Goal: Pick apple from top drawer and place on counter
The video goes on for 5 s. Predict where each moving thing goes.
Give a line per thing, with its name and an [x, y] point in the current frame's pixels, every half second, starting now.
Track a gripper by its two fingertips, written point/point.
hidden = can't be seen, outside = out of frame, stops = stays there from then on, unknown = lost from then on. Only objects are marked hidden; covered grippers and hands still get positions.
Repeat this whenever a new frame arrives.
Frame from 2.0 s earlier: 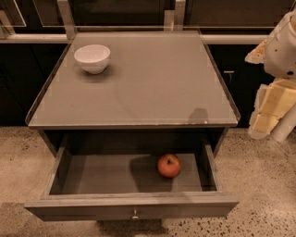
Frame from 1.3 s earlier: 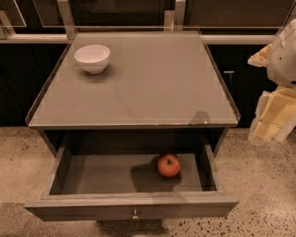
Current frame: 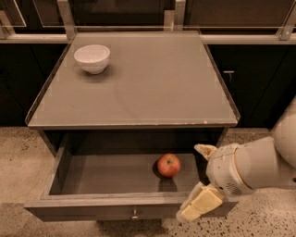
robot gripper: [181, 218]/[195, 147] [186, 209]/[209, 143] [183, 192]/[211, 138] [178, 179]/[210, 134] [173, 175]/[207, 135] [167, 171]/[204, 135] [163, 170]/[202, 136] [162, 170]/[201, 136] [156, 174]/[195, 140] [153, 178]/[190, 143] [152, 178]/[190, 144]

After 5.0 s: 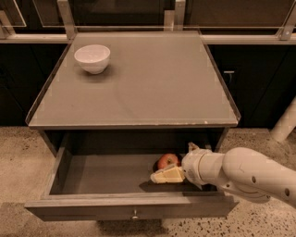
red apple: [169, 166] [169, 166] [169, 166] [169, 166] [169, 166] [165, 167] [165, 167] [169, 165] [181, 160] [194, 156] [204, 146]
robot gripper: [152, 178]/[190, 144] [154, 176]/[192, 144] [155, 177]/[194, 146] [152, 179]/[190, 149] [147, 183]/[183, 152] [150, 178]/[177, 156] [153, 175]/[173, 158] [157, 173]/[177, 157] [169, 168]/[189, 152] [181, 164]/[201, 147] [189, 155]/[210, 136]

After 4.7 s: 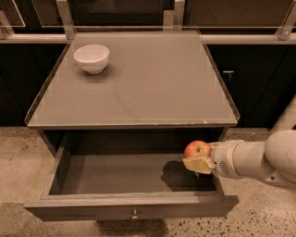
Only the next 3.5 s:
red apple: [198, 154] [207, 142] [204, 125] [191, 107] [173, 94] [173, 94] [172, 95] [174, 93]
robot gripper: [185, 162]/[205, 145] [191, 151]/[213, 132] [188, 135]/[209, 113] [176, 118]/[198, 95] [160, 106]/[180, 83] [160, 105]/[180, 83] [159, 106]/[179, 84] [157, 113]/[183, 81]

